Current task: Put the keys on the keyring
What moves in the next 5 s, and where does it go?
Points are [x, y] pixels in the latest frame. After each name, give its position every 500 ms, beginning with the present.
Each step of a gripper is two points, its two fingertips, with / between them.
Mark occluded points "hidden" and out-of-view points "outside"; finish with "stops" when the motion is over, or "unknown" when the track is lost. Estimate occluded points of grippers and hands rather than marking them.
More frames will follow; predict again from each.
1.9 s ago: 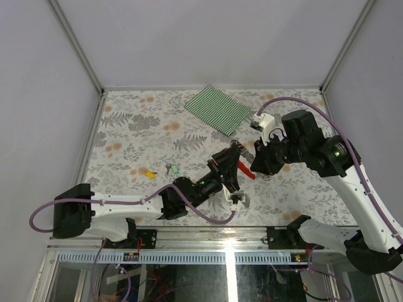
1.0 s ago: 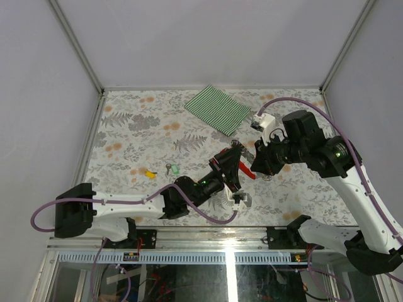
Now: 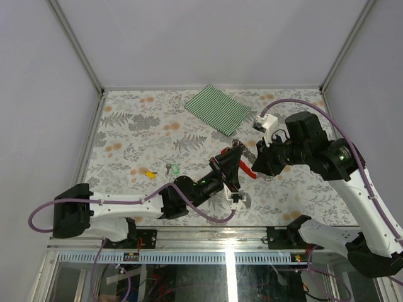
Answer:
red-handled metal keyring holder: [249, 161] [246, 163] [241, 168] [229, 174] [234, 191] [236, 196] [237, 195] [237, 194] [238, 191] stops
robot's left gripper: [242, 148]/[242, 148] [241, 150]/[241, 151] [237, 155]/[237, 155] [235, 173]/[235, 173] [237, 184]/[237, 184] [238, 185]/[238, 185] [239, 186]/[239, 186] [240, 187]/[240, 187] [241, 187]/[241, 187] [239, 182]/[240, 187] [234, 178]/[236, 185]
robot's right gripper: [253, 168]/[254, 167] [250, 169]/[253, 165] [249, 172]/[253, 163] [251, 174]/[254, 163] [245, 181]/[245, 174] [243, 184]/[242, 176] [242, 184]/[242, 177] [241, 184]/[240, 179] [240, 183]/[240, 181] [242, 182]/[242, 182] [245, 177]/[245, 177]

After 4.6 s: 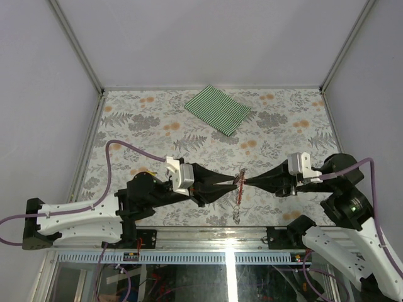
red-handled metal keyring holder: [239, 193] [239, 191] [242, 191] [239, 192] [237, 196] [238, 198] [227, 196] [224, 194] [226, 194] [229, 195] [230, 195]
robot's left gripper: [237, 180]/[238, 186] [235, 178]/[238, 186] [239, 181]/[242, 190] [238, 180]/[241, 190] [240, 182]/[241, 189] [241, 187]/[241, 188] [232, 188]/[232, 188] [227, 183]/[227, 183] [229, 184]/[229, 184] stops
robot's right gripper: [244, 180]/[244, 180] [245, 178]/[245, 178] [246, 179]/[246, 179] [244, 181]/[244, 181] [240, 186]/[240, 186] [240, 187]/[240, 187] [242, 190]/[242, 180] [235, 182]/[236, 175] [234, 183]/[234, 175] [232, 186]/[231, 178] [231, 186]/[230, 181]

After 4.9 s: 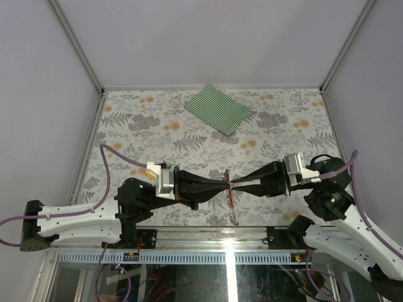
red-handled metal keyring holder: [230, 195] [229, 194] [238, 185] [238, 184] [234, 191] [233, 194] [231, 192] [231, 197] [229, 197] [222, 193] [225, 197]
robot's left gripper: [230, 185]/[230, 185] [230, 184]/[231, 187] [221, 178]/[223, 187] [232, 179]/[234, 189] [228, 178]/[230, 188] [231, 182]/[233, 191] [233, 185]/[234, 192] [233, 186]/[234, 190] [231, 187]/[231, 188] [226, 188]/[226, 189] [227, 190]/[227, 190]
robot's right gripper: [231, 186]/[230, 181] [230, 184]/[230, 184] [240, 174]/[240, 174] [240, 173]/[240, 173] [237, 182]/[237, 182] [234, 183]/[234, 183] [234, 185]/[234, 185] [233, 186]/[233, 186] [232, 188]/[231, 182] [233, 188]/[233, 177] [228, 188]/[228, 180]

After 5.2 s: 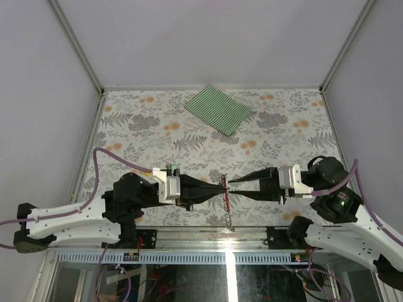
red-handled metal keyring holder: [226, 199] [224, 201] [222, 202] [222, 200] [227, 194] [231, 192] [231, 195] [228, 194] [226, 194] [226, 196] [226, 198]
robot's left gripper: [228, 190]/[228, 190] [228, 190]/[228, 191] [227, 188]/[228, 192] [216, 180]/[218, 188] [217, 179]/[219, 187] [217, 183]/[218, 191] [218, 185]/[219, 194] [223, 184]/[224, 193] [226, 184]/[227, 191] [228, 185]/[229, 190] [228, 189]/[228, 189]
robot's right gripper: [228, 190]/[228, 181] [226, 190]/[226, 186] [225, 187]/[225, 187] [232, 186]/[232, 186] [235, 185]/[235, 185] [230, 185]/[230, 185] [230, 182]/[230, 182] [228, 183]/[228, 183] [228, 185]/[228, 185] stops

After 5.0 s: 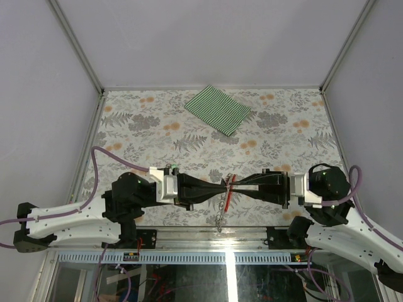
red-handled metal keyring holder: [226, 198] [228, 197] [229, 198] [229, 196] [237, 193] [238, 193] [236, 194] [233, 196] stops
robot's left gripper: [228, 189]/[228, 189] [229, 188]/[229, 189] [231, 191]/[231, 191] [231, 188]/[231, 192] [217, 172]/[223, 184] [189, 159]/[199, 163] [156, 160]/[168, 159] [144, 163]/[153, 161] [142, 170]/[149, 169] [142, 169]/[146, 169] [145, 170]/[145, 170]
robot's right gripper: [229, 188]/[229, 183] [233, 190]/[232, 184] [230, 190]/[230, 185] [230, 187]/[230, 187] [236, 183]/[236, 183] [244, 180]/[244, 180] [239, 183]/[239, 183] [236, 186]/[236, 186] [235, 188]/[235, 188] stops

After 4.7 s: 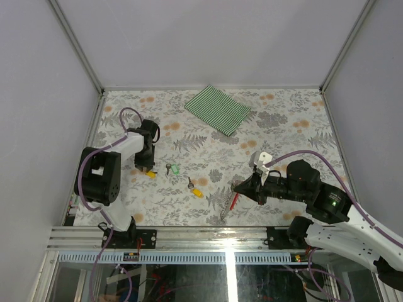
red-handled metal keyring holder: [231, 196] [233, 196] [233, 190] [233, 183] [235, 178] [233, 176] [228, 177] stops
key with yellow tag: [150, 174] [150, 170] [157, 158] [180, 158] [201, 171] [212, 176] [219, 179] [219, 179] [219, 179] [220, 180] [221, 177]
robot's left gripper: [143, 170]/[146, 170] [146, 169]/[146, 169] [157, 146]/[157, 146] [184, 152]/[184, 152] [201, 168]/[201, 168] [215, 173]/[215, 173] [220, 174]/[220, 174] [221, 173]/[221, 173] stops
robot's right gripper: [234, 189]/[234, 189] [233, 188]/[233, 188] [235, 181]/[235, 181] [234, 170]/[234, 170] [236, 167]/[236, 167] [233, 167]/[233, 167] [228, 169]/[228, 169] stops

